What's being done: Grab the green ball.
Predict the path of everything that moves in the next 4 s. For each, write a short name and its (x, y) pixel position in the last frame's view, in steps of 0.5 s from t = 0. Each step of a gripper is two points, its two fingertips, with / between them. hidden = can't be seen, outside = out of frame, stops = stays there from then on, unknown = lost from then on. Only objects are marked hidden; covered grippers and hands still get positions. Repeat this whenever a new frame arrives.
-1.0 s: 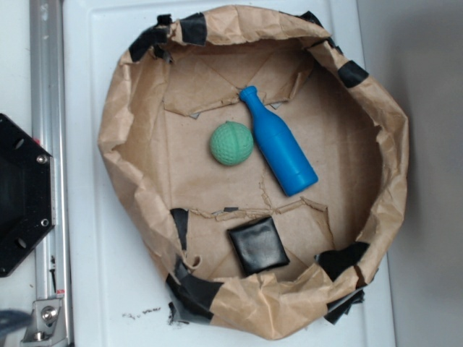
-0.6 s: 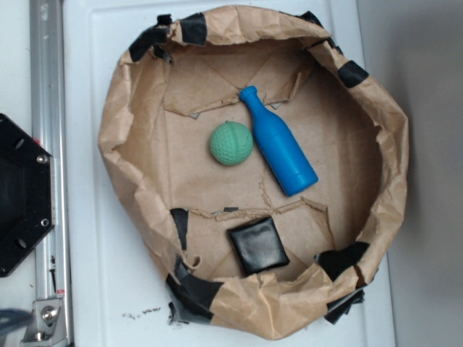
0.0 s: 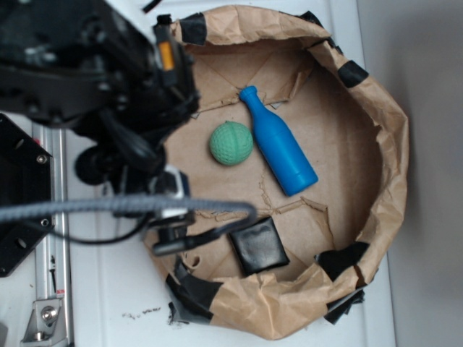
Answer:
green ball: (231, 143) (231, 143) (237, 143) (234, 141) (232, 140) hidden hidden hidden (221, 146)
black robot gripper: (148, 90)/(137, 155) (227, 99)/(222, 161) (272, 108)/(265, 152) (253, 104)/(246, 153) (224, 105)/(218, 158) (234, 110)/(229, 160) (245, 116)/(240, 162) (242, 114)/(237, 166) (239, 112)/(233, 170)

